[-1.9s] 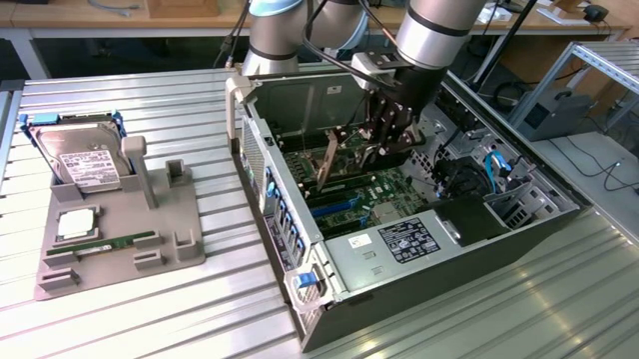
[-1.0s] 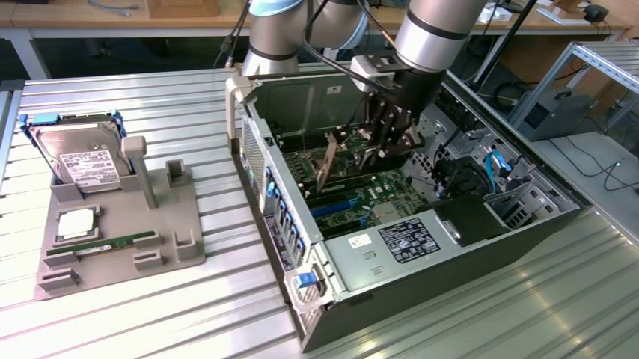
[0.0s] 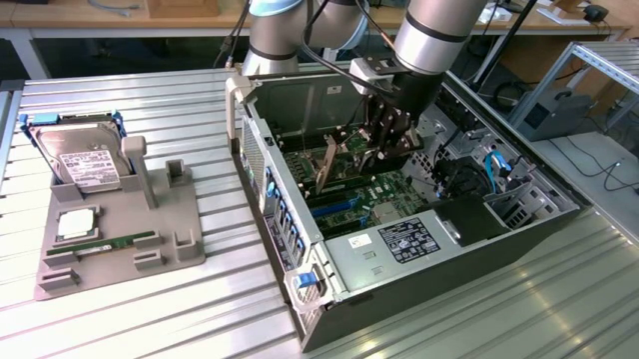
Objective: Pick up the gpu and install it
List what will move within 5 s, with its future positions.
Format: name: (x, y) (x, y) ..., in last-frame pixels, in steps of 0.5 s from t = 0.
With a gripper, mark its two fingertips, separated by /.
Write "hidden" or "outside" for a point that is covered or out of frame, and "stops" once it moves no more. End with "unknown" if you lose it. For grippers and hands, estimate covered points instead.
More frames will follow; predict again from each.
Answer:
graphics card: (359, 169) (359, 169) (359, 170) (359, 172) (359, 173) (358, 175) (357, 177) (357, 178) stops
gripper: (370, 155)/(374, 163) (369, 156)/(374, 163) (369, 157)/(374, 164) (369, 158)/(374, 165) (369, 160)/(373, 167) (368, 162)/(373, 170) (367, 164)/(372, 171) (367, 166)/(372, 173) stops

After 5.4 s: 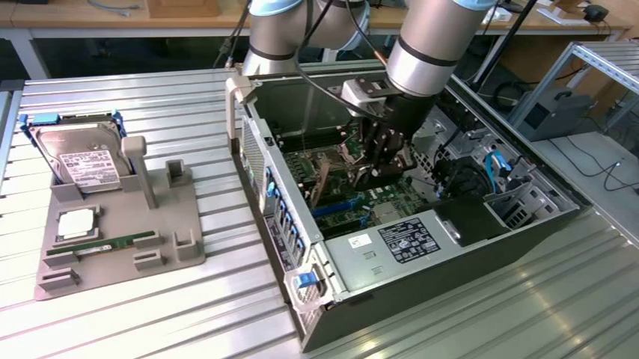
graphics card: (354, 183) (352, 185) (350, 186) (350, 186) (347, 188) (346, 190) (343, 191) (340, 193) stops
gripper: (364, 171)/(369, 179) (361, 173)/(365, 180) (359, 174)/(364, 182) (358, 175)/(362, 183) (355, 178)/(360, 186) (352, 181)/(357, 189) (347, 183)/(352, 191) (345, 184)/(349, 192) (342, 185)/(346, 193) (338, 187)/(343, 195) (337, 188)/(342, 196)

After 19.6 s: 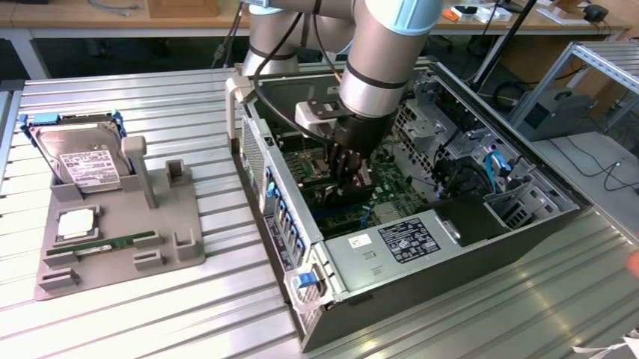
gripper: (331, 189)/(335, 197) (331, 190)/(335, 197) (330, 191)/(334, 199) (331, 191)/(334, 199) (329, 188)/(336, 202) (329, 186)/(337, 202) (330, 180)/(339, 197) (333, 172)/(342, 189) (335, 174)/(339, 182) (353, 175)/(353, 175) (370, 173)/(370, 173)

